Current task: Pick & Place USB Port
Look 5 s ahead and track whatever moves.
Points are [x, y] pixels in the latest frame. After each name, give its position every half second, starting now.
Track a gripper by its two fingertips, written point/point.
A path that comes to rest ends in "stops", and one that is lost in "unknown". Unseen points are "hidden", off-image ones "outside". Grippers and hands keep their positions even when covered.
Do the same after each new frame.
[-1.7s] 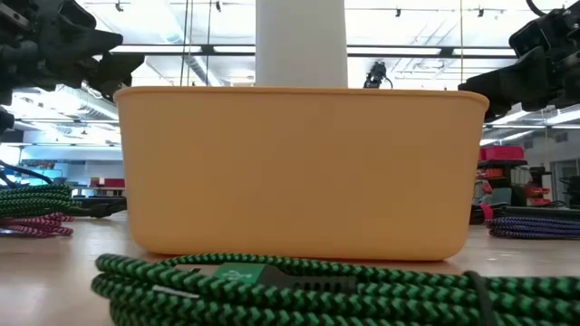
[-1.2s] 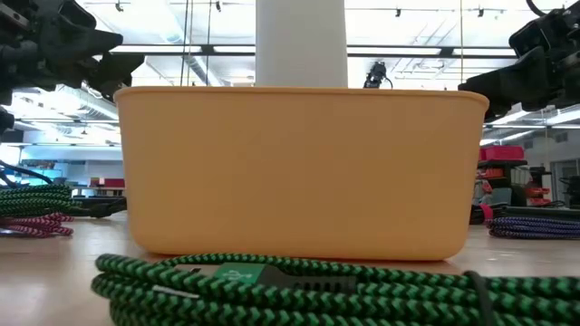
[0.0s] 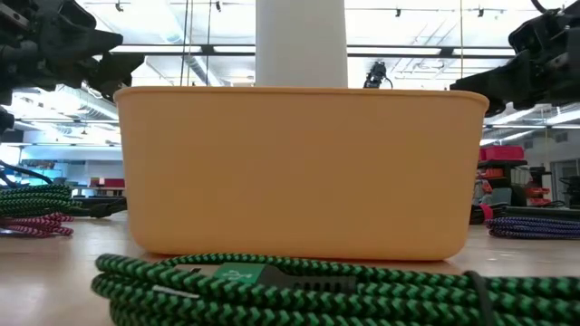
black cable with red strap: [480, 214] [480, 214] [480, 214] [480, 214] [480, 214] [480, 214] [480, 214] [480, 214] [479, 214] [445, 149] [409, 46]
robot's left gripper: [141, 57]/[121, 40] [149, 62]/[133, 47] [156, 69]/[145, 55] [157, 70]/[146, 55] [157, 72]/[146, 57] stops
robot's right gripper: [453, 86]/[448, 90] [447, 62]/[445, 66] [442, 77]/[444, 81] [426, 134]/[430, 134] [430, 172]/[431, 167] [452, 186]/[449, 185] [466, 197]/[461, 194] [464, 217]/[458, 213] [470, 227]/[467, 225] [436, 179]/[436, 180] [387, 27]/[386, 32]

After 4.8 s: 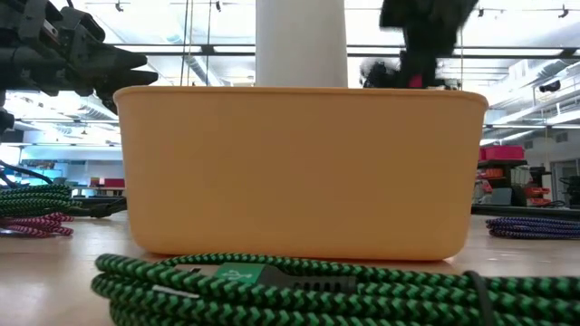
black cable with red strap: [412, 85] [384, 24] [304, 67] [304, 94] [304, 113] hidden hidden hidden hidden hidden hidden
robot's right gripper: [393, 84]/[392, 87] [357, 15]/[355, 21] [280, 73]/[281, 76] [276, 111]/[278, 112] [280, 126]/[285, 128] [283, 121]/[294, 121] [395, 116]/[395, 120] [437, 165]/[441, 153] [441, 186]/[450, 176] [373, 179]/[384, 182] [368, 189]/[382, 194]

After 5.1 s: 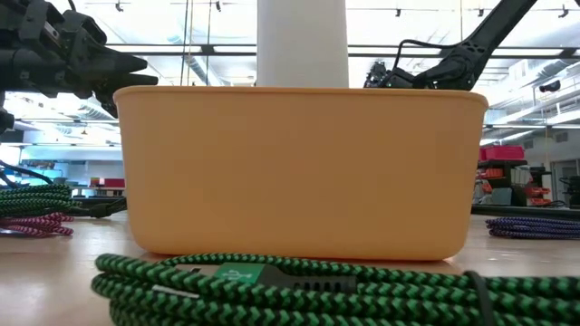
robot's right gripper: [368, 189]/[383, 194] [361, 201]/[377, 205] [360, 212]/[376, 216] [375, 218]/[376, 218] [388, 151]/[389, 151] [408, 50]/[408, 51] outside outside outside [301, 19]/[301, 20] [301, 6]/[304, 26]

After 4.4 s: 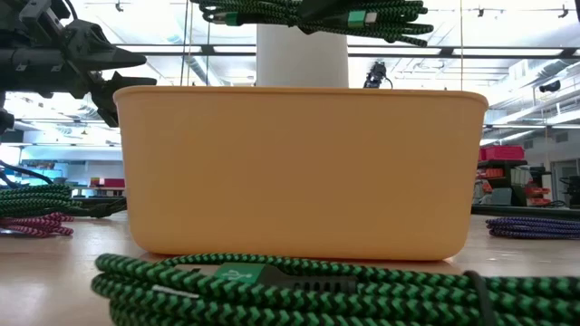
purple braided USB cable: [549, 228] [549, 228] [549, 228] [549, 228] [549, 228] [549, 228] [550, 228] [550, 217] [547, 173] hidden hidden
robot's right gripper: [301, 18]/[302, 19] [302, 11]/[303, 22] [327, 16]/[327, 43] [506, 91]/[496, 100] outside/[572, 162] outside outside outside outside outside outside

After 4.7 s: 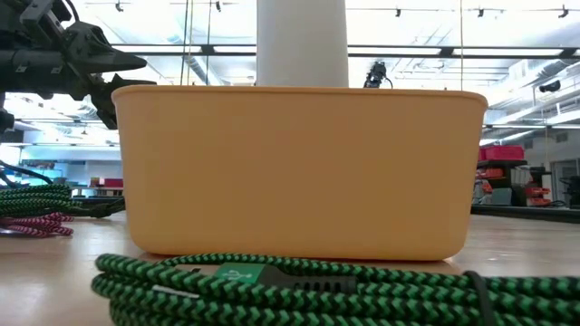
robot's right gripper: outside outside [321, 13]/[321, 13] [295, 45]/[295, 45] [293, 41]/[293, 46] [294, 30]/[291, 55] [482, 21]/[462, 60] outside outside outside outside

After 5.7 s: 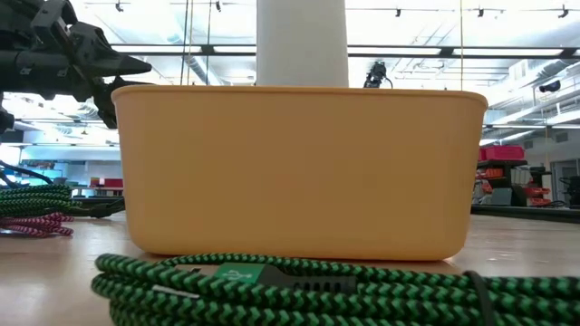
thin black USB cable: hidden hidden hidden hidden hidden hidden hidden [424, 9] [312, 23] [304, 47] [295, 71]
robot's right gripper: outside outside outside outside outside outside outside [366, 5]/[367, 6] [286, 51]/[287, 51] [278, 71]/[278, 72] [278, 72]/[281, 75]

